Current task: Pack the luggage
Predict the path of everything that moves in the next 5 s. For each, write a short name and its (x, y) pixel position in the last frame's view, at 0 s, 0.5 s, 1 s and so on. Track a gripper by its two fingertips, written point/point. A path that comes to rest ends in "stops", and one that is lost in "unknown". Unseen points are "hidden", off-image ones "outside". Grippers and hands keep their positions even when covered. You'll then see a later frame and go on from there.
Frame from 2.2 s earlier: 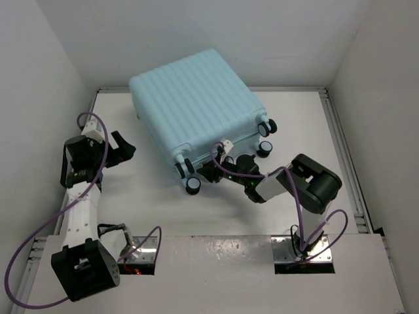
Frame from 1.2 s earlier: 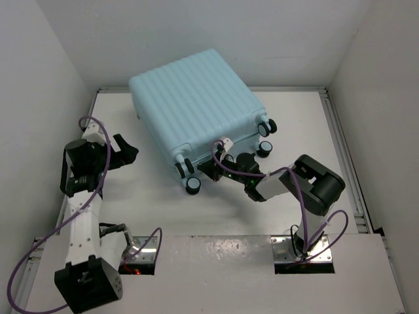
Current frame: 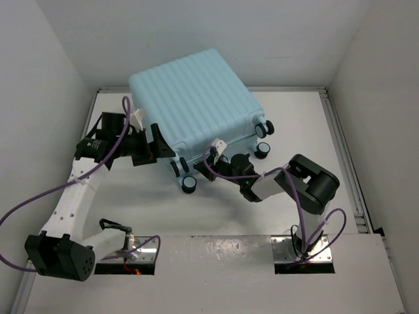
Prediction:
robot's right gripper: (194, 165)/(194, 165) (186, 165)/(186, 165) (183, 163)/(183, 163) (190, 163)/(190, 163) (211, 151)/(211, 151) (193, 169)/(198, 164) (182, 168)/(188, 162) (176, 171)/(181, 165) (175, 168)/(178, 164) (175, 164)/(176, 164) (176, 162)/(176, 162)

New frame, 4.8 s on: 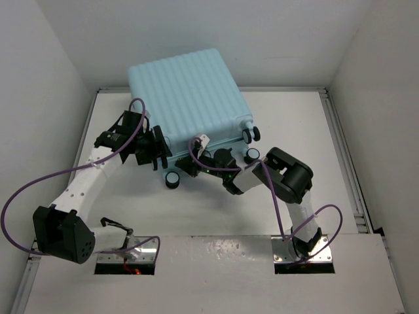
light blue hard-shell suitcase: (189, 113) (189, 113) (190, 113) (190, 113) (190, 112) (193, 111) (196, 108) (193, 98) (189, 98) (184, 99) (183, 99)
robot's left gripper: (157, 160)/(172, 155) (157, 160)/(172, 154) (159, 160)/(173, 154) (159, 160)/(173, 154) (153, 161)/(167, 155) (146, 157)/(161, 152) (144, 150)/(159, 145) (139, 134)/(154, 130) (132, 133)/(148, 130) (122, 131)/(138, 129) (116, 122)/(139, 123)
robot's right gripper: (176, 163)/(176, 163) (182, 158)/(182, 158) (187, 156)/(187, 156) (214, 150)/(214, 150) (237, 148)/(237, 148) (250, 149)/(250, 149) (254, 142)/(254, 142) (251, 122)/(251, 122) (246, 92)/(246, 92) (242, 76)/(242, 76) (240, 90)/(240, 90)

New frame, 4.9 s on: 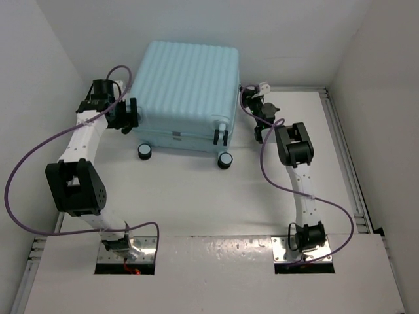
light blue hard-shell suitcase: (183, 99) (183, 99) (182, 100) (180, 100) (177, 100) (171, 102) (167, 109) (164, 109) (163, 107) stops
robot's left gripper: (115, 125)/(138, 124) (106, 103)/(131, 103) (175, 117)/(195, 125) (206, 124)/(226, 129) (210, 138)/(221, 140) (194, 143)/(205, 147) (157, 153)/(165, 163) (139, 149)/(146, 159) (135, 152)/(143, 160) (128, 154)/(138, 162) (128, 155)/(138, 163)
robot's right gripper: (242, 87)/(242, 87) (235, 101)/(235, 101) (233, 101)/(233, 101) (230, 104)/(230, 104) (229, 105)/(229, 105) (222, 120)/(222, 120) (205, 142)/(205, 142) (214, 136)/(214, 136) (227, 120)/(227, 120) (229, 120)/(229, 120) (235, 109)/(235, 109)

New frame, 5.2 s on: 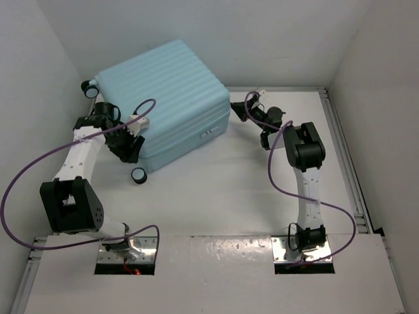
robot's left gripper: (128, 155)/(138, 163) (129, 156)/(139, 163) (130, 151)/(142, 160) (121, 149)/(143, 154) (104, 139)/(131, 146) (70, 86)/(95, 78) (67, 51)/(86, 40) (90, 61)/(106, 51) (107, 61)/(119, 54) (111, 62)/(124, 56) (111, 61)/(125, 56)
robot's right gripper: (233, 103)/(233, 103) (218, 88)/(218, 88) (219, 91)/(219, 91) (218, 92)/(218, 92) (214, 95)/(214, 95) (214, 96)/(214, 96) (215, 96)/(215, 96) (215, 97)/(215, 97) (217, 104)/(217, 104) (215, 95)/(215, 95) (214, 91)/(222, 86)

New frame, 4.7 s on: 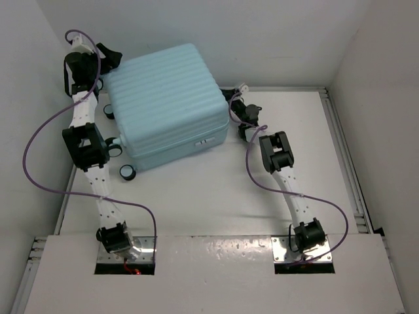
light blue hard-shell suitcase: (162, 108) (164, 109) (164, 110) (164, 111) (164, 111) (176, 113) (183, 121) (184, 125) stops
robot's left gripper: (112, 62)/(125, 56) (111, 58)/(127, 54) (95, 53)/(114, 44) (71, 109)/(92, 96) (97, 130)/(116, 119) (116, 101)/(135, 99) (134, 82)/(154, 79) (87, 44)/(118, 50) (147, 121)/(165, 136) (156, 135)/(172, 149) (156, 131)/(172, 145)
robot's right gripper: (212, 88)/(212, 88) (218, 102)/(228, 98) (235, 95)/(238, 94) (252, 72)/(255, 73) (216, 103)/(217, 104) (225, 130)/(226, 130) (207, 172)/(208, 170) (214, 159)/(217, 153) (230, 178)/(233, 172) (228, 169)/(230, 162) (225, 164)/(227, 158)

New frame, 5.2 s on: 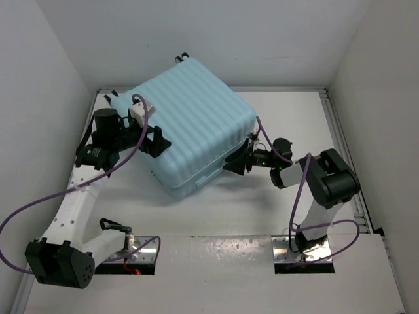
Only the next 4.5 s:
robot's left gripper: (156, 130)/(172, 143) (157, 129)/(173, 142) (156, 128)/(172, 141) (155, 128)/(172, 140) (155, 130)/(171, 142) (170, 142)/(183, 162) (204, 163)/(212, 180) (206, 169)/(219, 181) (210, 168)/(216, 173) (208, 170)/(210, 172)
robot's right gripper: (223, 167)/(224, 161) (216, 170)/(217, 165) (220, 162)/(225, 157) (219, 159)/(223, 155) (219, 156)/(219, 155) (220, 157)/(220, 157) (221, 155)/(221, 155) (221, 156)/(221, 156) (222, 155)/(222, 155) (226, 155)/(226, 155)

